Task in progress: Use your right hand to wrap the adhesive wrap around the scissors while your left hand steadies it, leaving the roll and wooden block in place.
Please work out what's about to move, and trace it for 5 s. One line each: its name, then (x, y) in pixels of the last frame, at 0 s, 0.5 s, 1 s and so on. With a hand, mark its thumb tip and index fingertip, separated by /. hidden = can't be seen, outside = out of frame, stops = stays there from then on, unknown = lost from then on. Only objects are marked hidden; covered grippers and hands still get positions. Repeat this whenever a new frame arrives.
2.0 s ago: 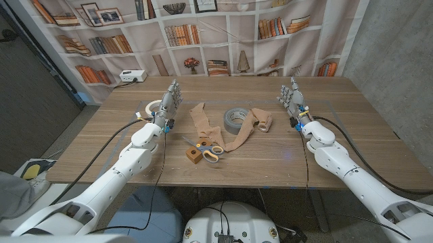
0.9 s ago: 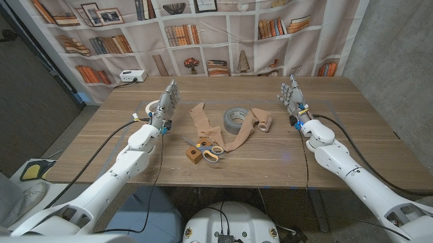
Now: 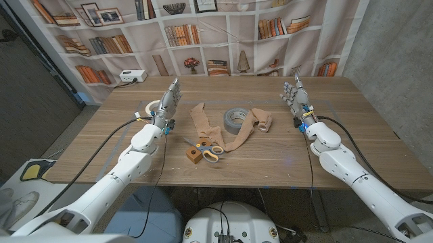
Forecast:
left robot hand: (177, 79)/(179, 83) (182, 80)/(181, 83) (183, 78)/(183, 83) (182, 79)/(180, 79) (181, 80)/(178, 75) (184, 82)/(178, 72) (187, 86)/(180, 70) (194, 88)/(185, 68) (198, 92)/(191, 69) (200, 97)/(194, 72) (202, 102)/(198, 79)
right robot hand: (296, 75)/(286, 83) (300, 74)/(290, 83) (304, 77)/(293, 84) (304, 76)/(293, 84) (304, 76)/(292, 83) (304, 77)/(293, 84) (305, 77)/(294, 84) (307, 76)/(296, 84) (309, 77)/(297, 84) (310, 77)/(298, 84) (312, 78)/(301, 86)

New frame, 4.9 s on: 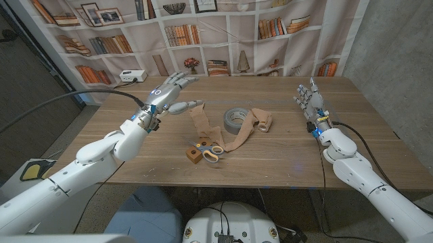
left robot hand: (202, 102)/(198, 78) (202, 104)/(199, 80) (202, 106)/(201, 82) (202, 109)/(204, 87) (203, 113)/(206, 91) (201, 116)/(206, 93) (198, 119)/(206, 96) (194, 121)/(205, 99) (193, 124)/(205, 102) (192, 126)/(205, 105) (190, 130)/(204, 109)
right robot hand: (312, 78)/(300, 86) (313, 79)/(302, 86) (314, 79)/(302, 86) (315, 79)/(304, 87) (317, 80)/(305, 87) (318, 79)/(306, 87) (319, 79)/(308, 86) (320, 79)/(309, 86) (321, 79)/(310, 86) stops

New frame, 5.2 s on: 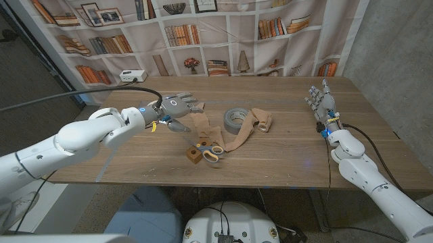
left robot hand: (190, 131)/(203, 111) (189, 134)/(202, 115) (188, 135)/(202, 116) (185, 138)/(203, 118) (182, 140)/(202, 120) (179, 141)/(200, 123) (177, 140)/(198, 124) (177, 141)/(197, 126) (178, 143)/(195, 129) (178, 144)/(194, 132) (179, 145)/(193, 134)

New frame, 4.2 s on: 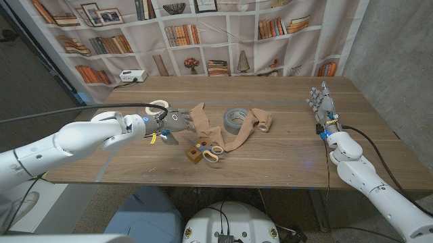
left robot hand: (178, 144)/(194, 130) (178, 145)/(193, 132) (179, 145)/(193, 135) (180, 146)/(192, 136) (182, 145)/(194, 137) (184, 145)/(195, 138) (186, 146)/(197, 139) (188, 146)/(198, 140) (189, 146)/(198, 141) stops

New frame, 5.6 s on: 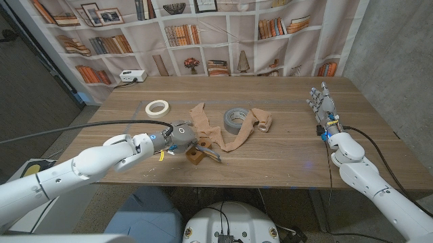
scissors with grey and yellow handles: (204, 151) (206, 149) (206, 142) (204, 132) (201, 124) (198, 119) (196, 114) (194, 112) stops
left robot hand: (191, 145)/(196, 143) (191, 145)/(196, 143) (189, 143)/(196, 140) (188, 138)/(194, 135) (186, 132)/(191, 128) (184, 128)/(188, 125) (182, 126)/(186, 122) stops
right robot hand: (323, 82)/(313, 88) (322, 82)/(312, 89) (322, 83)/(312, 89) (321, 82)/(311, 89) (320, 82)/(311, 88) (318, 81)/(308, 88) (316, 81)/(306, 87) (314, 80)/(305, 85) (311, 81)/(304, 85) (306, 83)/(302, 86) (301, 86)/(298, 90)

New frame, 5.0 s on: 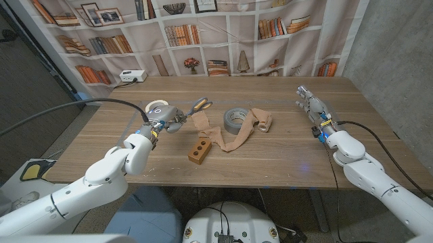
right robot hand: (301, 86)/(298, 90) (296, 90)/(296, 94) (296, 90)/(295, 94) (289, 95)/(292, 93) (283, 100)/(289, 92) (277, 103)/(284, 92) (272, 107)/(279, 92) (268, 111)/(276, 93) (264, 116)/(273, 95) (262, 119)/(271, 97) (260, 121)/(269, 99)

